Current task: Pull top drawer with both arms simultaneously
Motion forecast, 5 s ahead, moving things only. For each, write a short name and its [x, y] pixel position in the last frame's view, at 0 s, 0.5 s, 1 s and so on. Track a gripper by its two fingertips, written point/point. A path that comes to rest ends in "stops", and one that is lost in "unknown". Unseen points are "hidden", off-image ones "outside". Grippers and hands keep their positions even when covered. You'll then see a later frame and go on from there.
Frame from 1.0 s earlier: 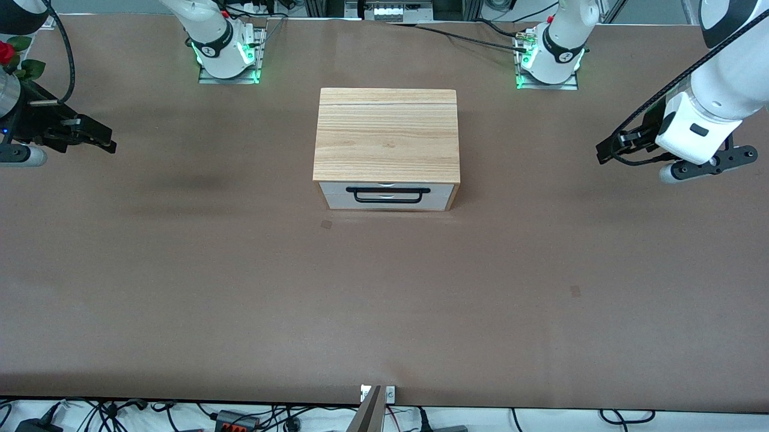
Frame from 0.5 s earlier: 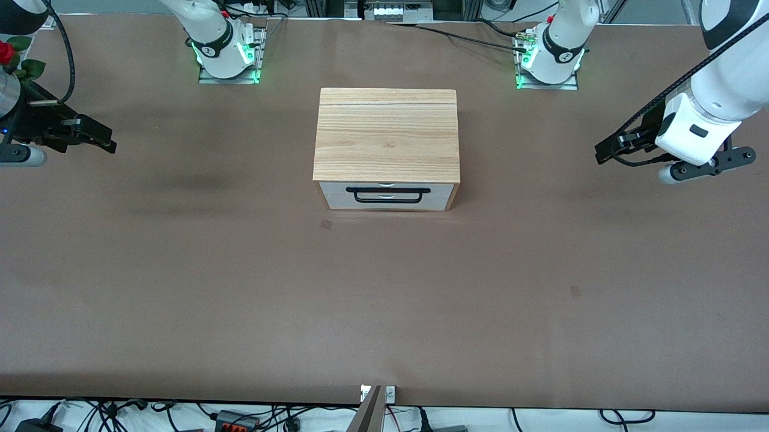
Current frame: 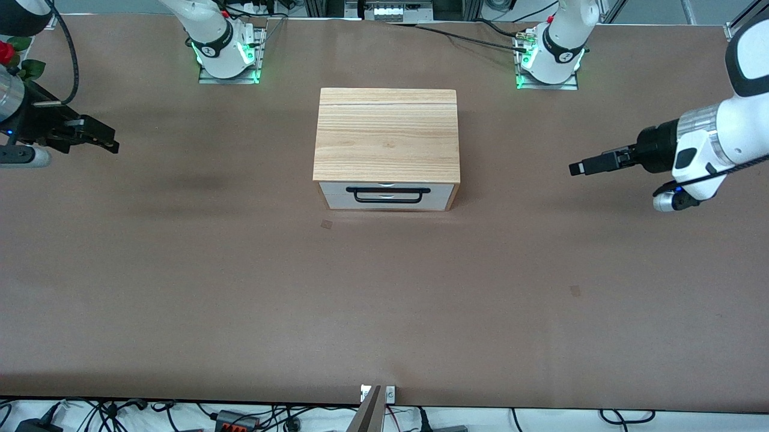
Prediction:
white-fronted wooden drawer with black handle: [387, 187] [387, 187] [387, 187] [387, 187] [387, 187] [387, 187] [387, 187] [387, 187] [385, 190] [384, 198] [383, 207]
robot's left gripper: [571, 170]/[600, 162] [549, 193]/[576, 191] [490, 206]/[506, 213] [449, 212]/[455, 219] [418, 201]/[424, 208] [411, 194]/[413, 200] [410, 196]/[411, 199] [410, 198]/[411, 200] [408, 202]/[409, 205] [407, 220]/[408, 222] [408, 235]/[409, 238]
robot's right gripper: [70, 149]/[115, 149] [159, 164]/[196, 158] [241, 181]/[263, 177] [319, 203]/[333, 194] [348, 207]/[356, 196] [357, 206]/[362, 194] [364, 197]/[366, 191] [365, 196]/[365, 193] [363, 200]/[363, 197] [361, 217]/[362, 214] [362, 233]/[362, 230]

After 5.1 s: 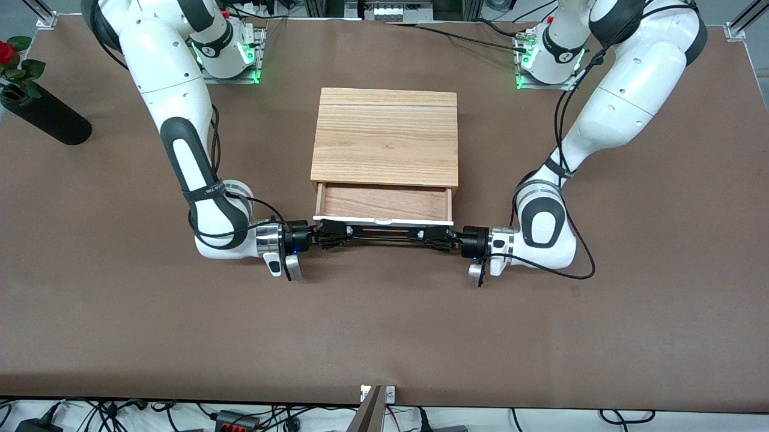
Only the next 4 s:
robot's left gripper: [408, 236]/[409, 238] [419, 249]/[421, 255] [429, 253]/[436, 266] [454, 255]/[469, 270] [507, 229]/[533, 247] [579, 197]/[615, 214] [621, 154]/[666, 168] [620, 160]/[667, 169] [606, 160]/[652, 166]
robot's right gripper: [361, 234]/[362, 231] [359, 240]/[361, 230] [351, 246]/[354, 230] [308, 244]/[320, 225] [234, 239]/[259, 221] [141, 204]/[178, 189] [85, 159]/[133, 150] [94, 158]/[138, 155] [67, 141]/[113, 145]

